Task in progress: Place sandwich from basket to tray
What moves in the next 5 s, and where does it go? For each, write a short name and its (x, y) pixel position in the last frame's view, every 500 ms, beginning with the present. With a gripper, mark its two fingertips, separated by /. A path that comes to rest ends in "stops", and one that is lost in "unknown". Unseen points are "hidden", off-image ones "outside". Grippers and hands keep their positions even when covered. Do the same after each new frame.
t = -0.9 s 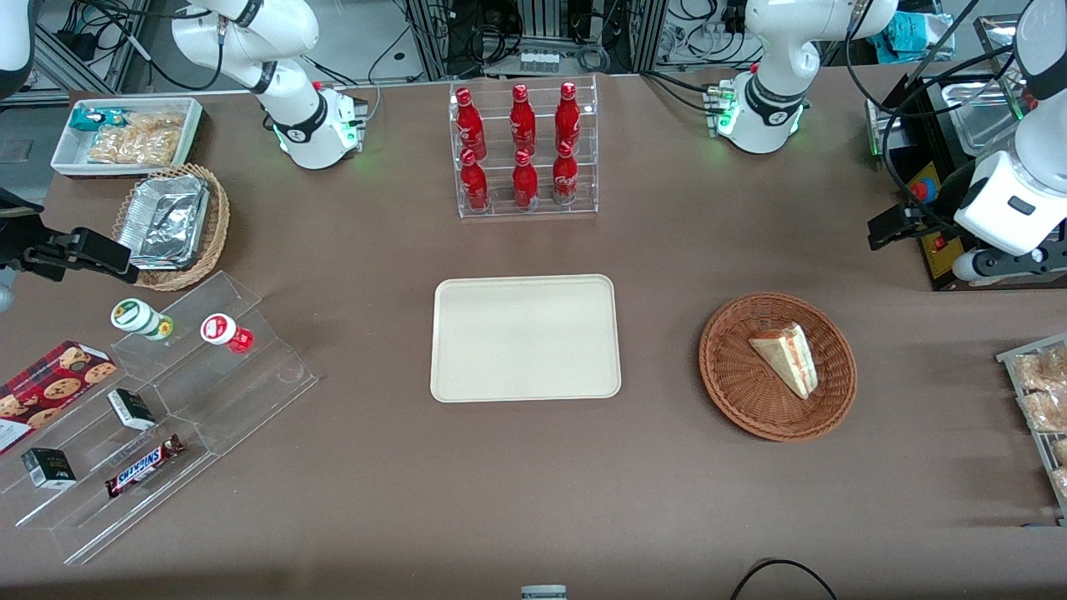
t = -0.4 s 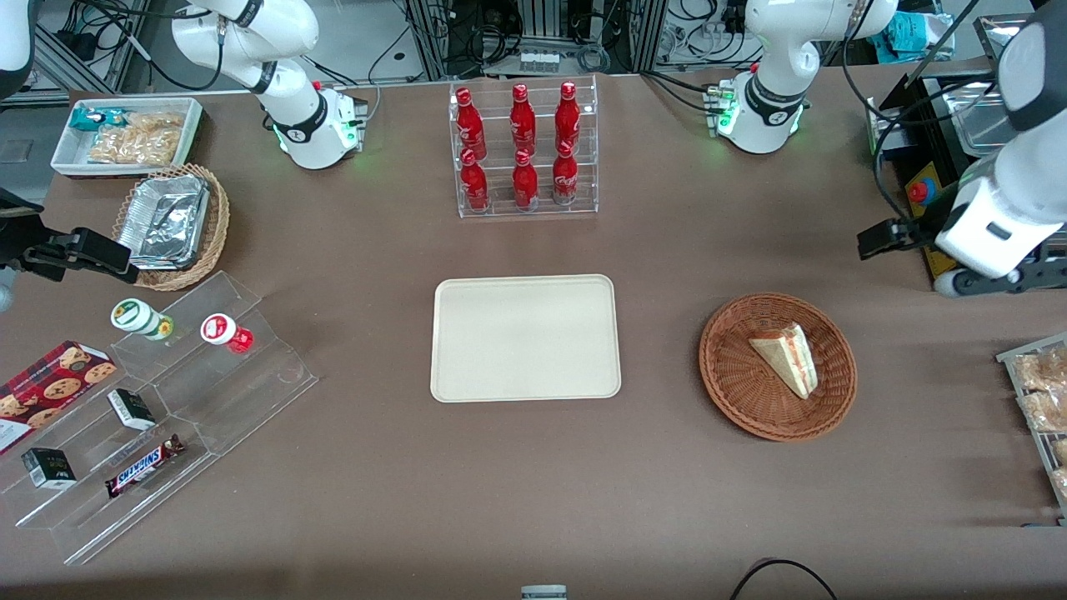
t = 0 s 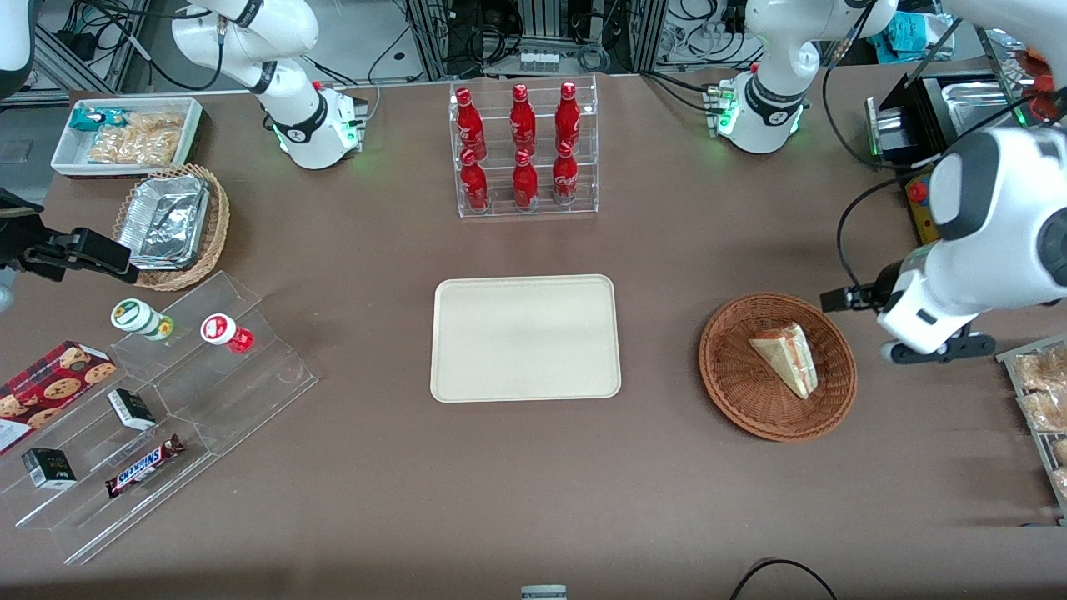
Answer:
triangular sandwich: (787, 357) (787, 357) (787, 357) (787, 357) (787, 357) (777, 351) (718, 335) (622, 333) (582, 339) (542, 345) (528, 345)
gripper: (829, 305)/(885, 298) (804, 333)/(852, 323) (787, 343)/(823, 318) (783, 354)/(810, 321) (776, 355)/(795, 330) (789, 336)/(795, 330) (715, 312)/(722, 309) (598, 296)/(605, 294) (534, 300)/(540, 299) (530, 322)/(538, 320) (511, 323)/(535, 317)

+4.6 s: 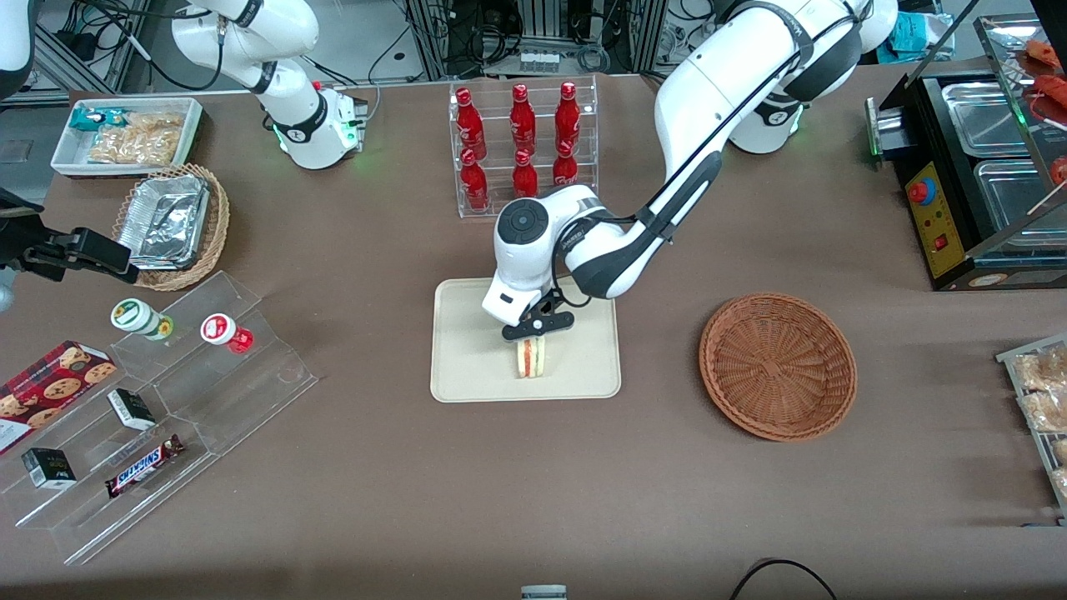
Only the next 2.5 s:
gripper: (525, 325)/(534, 323) (505, 325)/(537, 316) (567, 325)/(614, 305) (671, 327)/(721, 306) (745, 282)/(801, 267) (849, 229)/(909, 224)

